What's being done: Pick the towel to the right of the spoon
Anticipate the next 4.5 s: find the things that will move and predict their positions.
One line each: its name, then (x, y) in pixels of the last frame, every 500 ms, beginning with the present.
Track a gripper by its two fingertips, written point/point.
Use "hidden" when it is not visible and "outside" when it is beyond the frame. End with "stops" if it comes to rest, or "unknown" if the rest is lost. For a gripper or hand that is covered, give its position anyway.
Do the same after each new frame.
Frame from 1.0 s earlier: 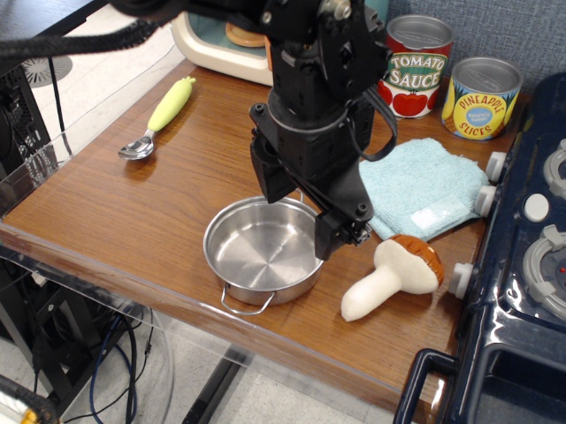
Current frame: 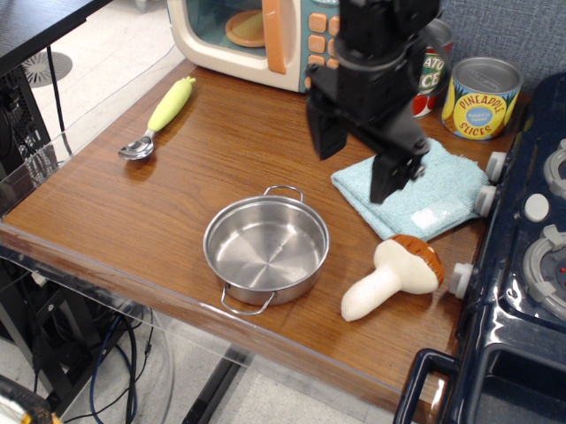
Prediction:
light blue towel: (414, 189) (414, 189) (414, 189) (406, 188) (373, 181) (291, 152) (223, 129) (215, 127) stops
black robot gripper: (325, 158)/(377, 203) (367, 152)/(417, 193) (385, 169)/(432, 207) (376, 182)/(423, 213) (343, 171)/(391, 199) (263, 143)/(311, 165) (195, 123)/(245, 140) (187, 116)/(236, 131) (183, 86)/(238, 99) (162, 53)/(220, 64)

